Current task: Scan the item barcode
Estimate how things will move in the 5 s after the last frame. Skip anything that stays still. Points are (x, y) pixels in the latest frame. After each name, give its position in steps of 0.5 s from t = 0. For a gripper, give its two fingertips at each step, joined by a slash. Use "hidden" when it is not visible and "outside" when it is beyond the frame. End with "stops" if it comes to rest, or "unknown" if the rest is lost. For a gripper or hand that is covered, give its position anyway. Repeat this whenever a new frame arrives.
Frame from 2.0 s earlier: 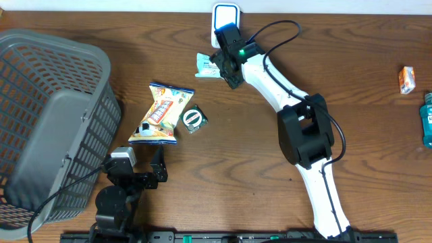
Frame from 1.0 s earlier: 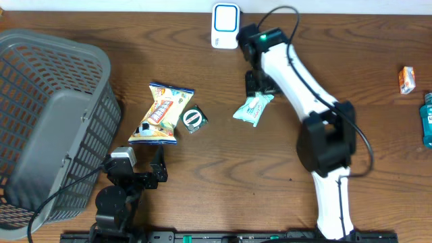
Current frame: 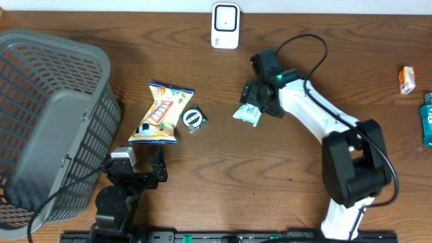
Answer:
light teal packet: (254, 107) (253, 107) (247, 110) (248, 120) (251, 130) (254, 137) (259, 139) (261, 140) (262, 141) (264, 142) (266, 144)
robot's right gripper: (247, 99)/(270, 109) (254, 110)/(254, 110) (242, 113)/(242, 113) (244, 121)/(244, 122) (255, 131)/(266, 131) (257, 115)/(257, 115) (261, 138)/(261, 138) (254, 116)/(272, 113) (251, 145)/(274, 139) (274, 146)/(281, 142) (265, 146)/(265, 146)

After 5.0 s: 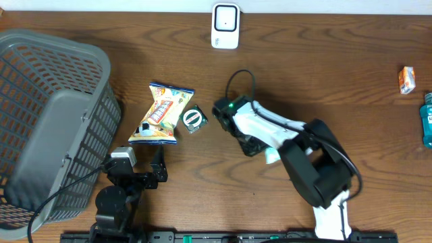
light teal packet: (266, 144) (247, 143) (244, 142) (238, 138) (237, 141) (234, 151) (229, 156) (225, 155) (229, 139) (239, 101) (245, 78)
robot's right gripper: (265, 146)/(265, 146) (241, 144)/(256, 133) (237, 147)/(259, 129) (241, 153)/(255, 138) (254, 146)/(254, 146) (235, 159)/(236, 159) (228, 164)/(228, 164) (226, 162)/(226, 162) (227, 160)/(227, 159) (238, 116)/(238, 115) (251, 58)/(252, 58)

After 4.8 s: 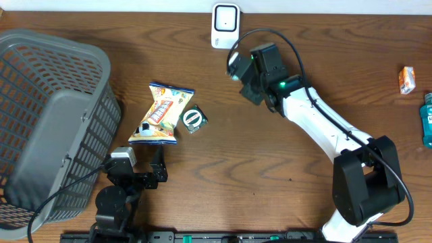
light teal packet: (245, 78) hidden hidden hidden hidden (391, 79) (392, 82) stops
small dark green box with round white label: (194, 119) (194, 119) (194, 119) (194, 119) (194, 119) (194, 119) (194, 119) (194, 119) (194, 119) (211, 120) (232, 117)
robot's right gripper: (248, 76)/(248, 76) (246, 33)/(247, 33) (243, 17)/(244, 17) (269, 44)/(269, 43) (376, 67)/(376, 67) (390, 74)/(425, 81) (297, 41)/(326, 50) (195, 110)/(220, 96) (184, 130)/(205, 111) (207, 126)/(222, 120) (227, 113)/(258, 115)

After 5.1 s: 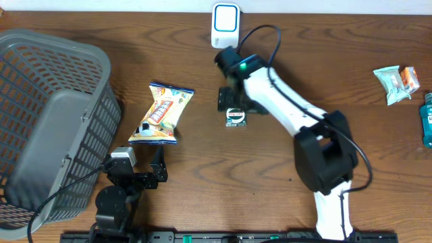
small dark green box with round white label: (236, 116) (236, 116) (243, 125) (248, 133) (244, 134) (241, 118) (230, 64) (226, 46) (223, 27) (245, 28) (344, 66)
robot's right gripper: (228, 107)/(258, 110) (225, 111)/(253, 112) (232, 122)/(247, 122) (249, 139)/(265, 140) (233, 136)/(248, 142) (235, 130)/(250, 134) (229, 60)/(243, 59) (226, 4)/(241, 2) (220, 11)/(234, 10) (237, 33)/(251, 32) (351, 65)/(366, 69)

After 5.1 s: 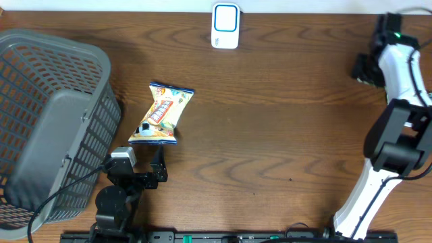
small dark green box with round white label: (367, 76) (375, 94) stops
yellow snack bag with blue edges: (162, 114) (162, 114) (162, 115) (161, 115) (194, 117) (221, 120) (226, 126) (227, 133) (228, 140) (210, 134) (203, 130)
robot's right gripper: (362, 78)/(378, 83) (352, 73)/(379, 90) (202, 71)/(228, 81) (143, 107)/(172, 110) (185, 122)/(194, 122) (214, 94)/(247, 83) (216, 127)/(236, 116) (234, 127)/(235, 126) (220, 146)/(221, 146) (203, 139)/(202, 139) (194, 134)/(194, 134)

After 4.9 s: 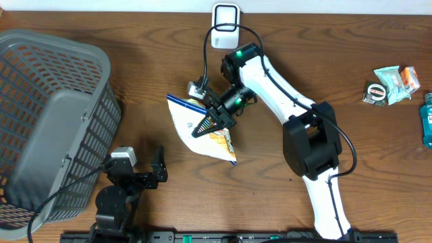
yellow snack bag with blue edges: (202, 130) (205, 133) (216, 160) (229, 113) (241, 66) (248, 33) (251, 21) (277, 35) (348, 64) (365, 63) (365, 63)
robot's right gripper: (194, 134)/(194, 133) (197, 138)/(197, 138) (208, 168)/(208, 167) (222, 160)/(223, 159) (236, 76)/(237, 75) (251, 25)/(252, 24) (241, 13)/(242, 12) (273, 38)/(274, 37) (356, 60)/(358, 60) (356, 53)/(392, 51) (400, 18)/outside

